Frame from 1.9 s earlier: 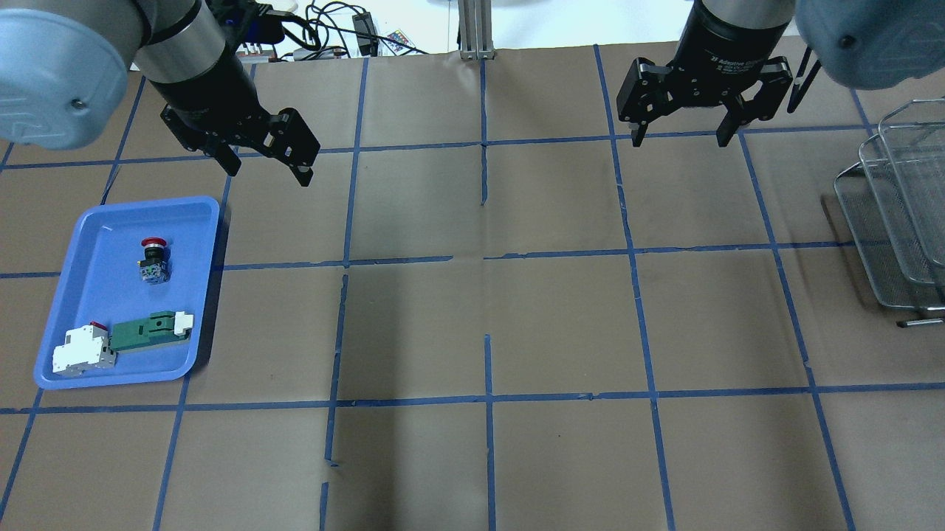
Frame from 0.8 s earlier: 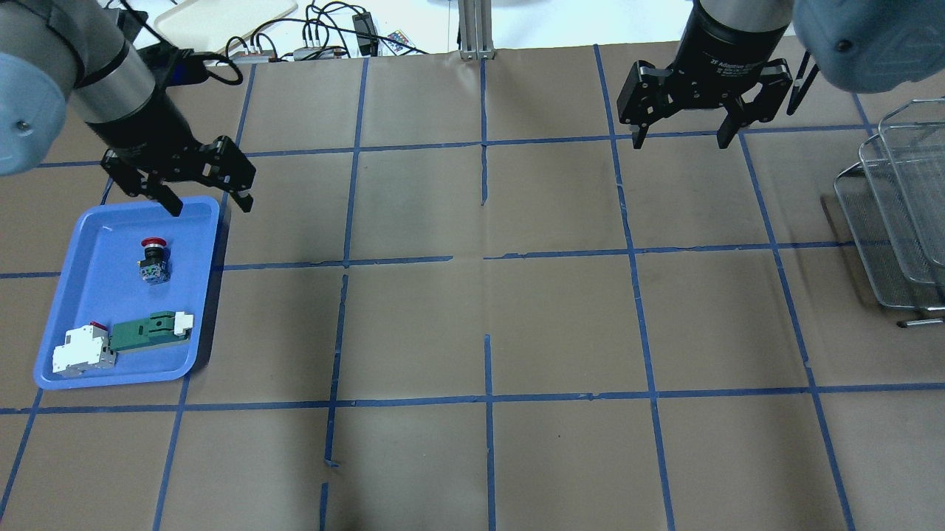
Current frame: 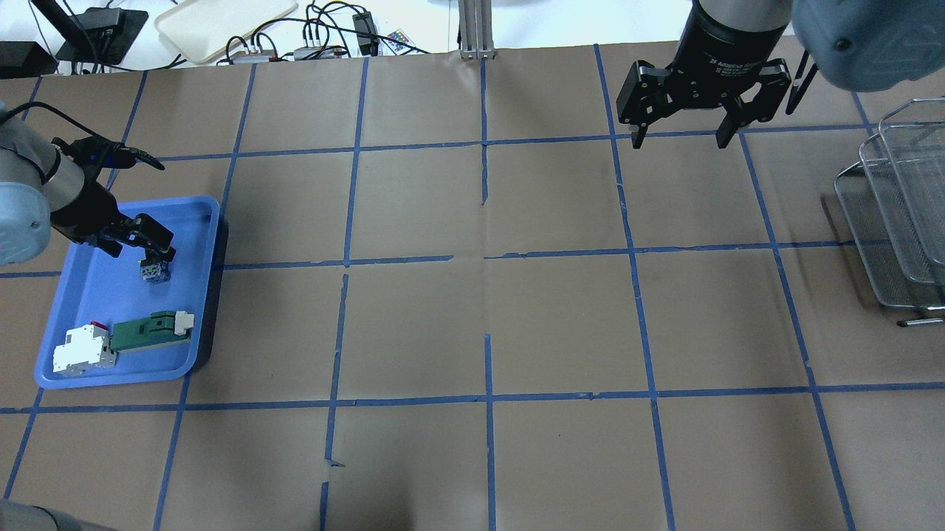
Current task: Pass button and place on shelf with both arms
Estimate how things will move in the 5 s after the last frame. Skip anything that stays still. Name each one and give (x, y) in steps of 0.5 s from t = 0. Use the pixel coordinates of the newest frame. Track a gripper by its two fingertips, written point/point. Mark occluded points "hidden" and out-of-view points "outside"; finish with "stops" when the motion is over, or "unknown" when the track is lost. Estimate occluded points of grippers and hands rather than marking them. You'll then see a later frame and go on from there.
red-capped push button: (154, 260) (154, 260) (154, 260) (149, 247) (144, 232) (177, 207) (245, 179) (334, 164) (405, 144) (479, 128) (537, 125)
robot's left gripper: (121, 254)/(171, 257) (126, 273)/(171, 276) (130, 278)/(173, 279) (137, 272)/(160, 275) (129, 247)/(147, 253) (159, 215)/(171, 229) (230, 185)/(237, 202) (323, 170)/(328, 188) (391, 151)/(396, 171) (470, 127)/(475, 151) (533, 132)/(537, 160)
robot's right gripper: (640, 144)/(717, 143) (638, 145)/(715, 145) (637, 146)/(715, 146) (636, 140)/(714, 141) (643, 122)/(722, 122) (680, 111)/(759, 108) (724, 121)/(795, 105) (717, 148)/(765, 114) (670, 206)/(680, 156) (635, 211)/(629, 147) (610, 191)/(602, 120)

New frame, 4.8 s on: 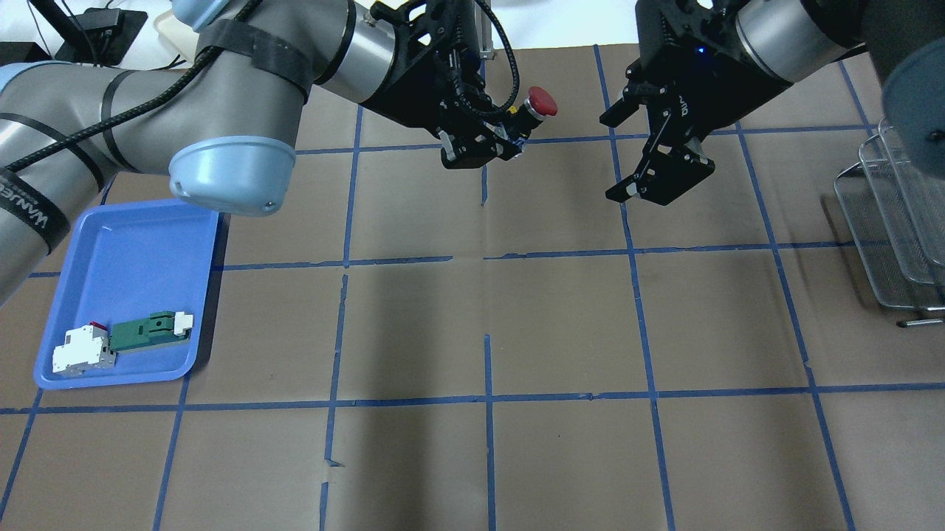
red-capped push button: (524, 121) (554, 130) (575, 139) (582, 142) (584, 144) (583, 149) (582, 153) (582, 154) (582, 153) (595, 153) (673, 150)
robot's left gripper: (512, 127)/(516, 154) (551, 133)/(555, 163) (557, 146)/(561, 176) (565, 144)/(569, 175) (568, 147)/(572, 178) (566, 159)/(570, 190) (566, 160)/(570, 191) (567, 157)/(571, 189) (567, 156)/(571, 188) (551, 109)/(563, 180) (488, 100)/(515, 161)
robot's right gripper: (612, 195)/(606, 127) (618, 184)/(609, 113) (622, 163)/(622, 87) (611, 163)/(611, 87) (604, 170)/(602, 95) (593, 170)/(591, 103) (585, 169)/(584, 113) (586, 169)/(585, 120) (585, 161)/(584, 128) (585, 162)/(584, 129) (673, 158)/(673, 129)

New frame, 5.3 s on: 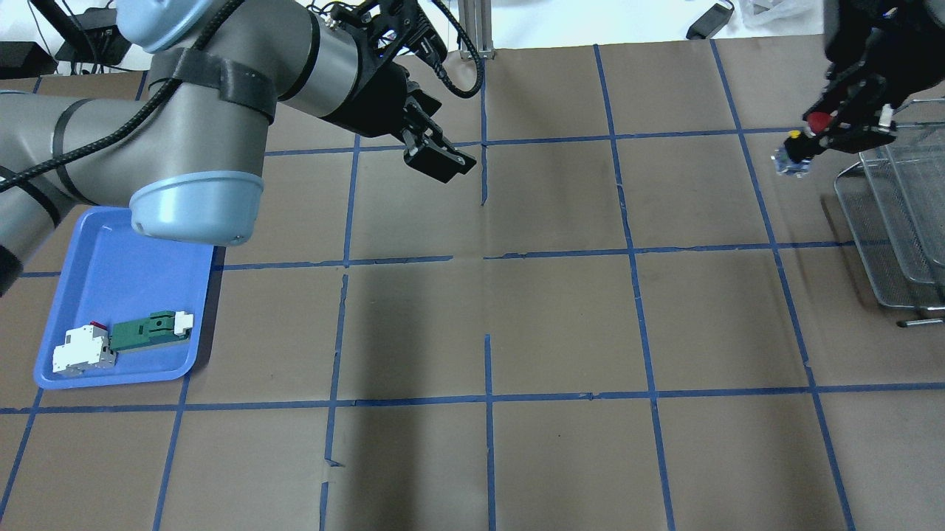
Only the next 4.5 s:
red-capped push button: (802, 143) (927, 153) hidden hidden hidden hidden hidden hidden hidden hidden
robot's left gripper: (437, 114)/(469, 166) (341, 144)/(385, 185) (249, 167)/(310, 189) (225, 187)/(288, 205) (201, 199)/(267, 218) (200, 195)/(271, 194) (220, 181)/(291, 167) (227, 175)/(298, 161) (220, 170)/(293, 156) (215, 170)/(289, 156)
robot's right gripper: (808, 149)/(809, 122) outside outside outside outside outside (818, 142)/(847, 87) (648, 155)/(712, 120) (655, 149)/(734, 138) (661, 143)/(742, 136)

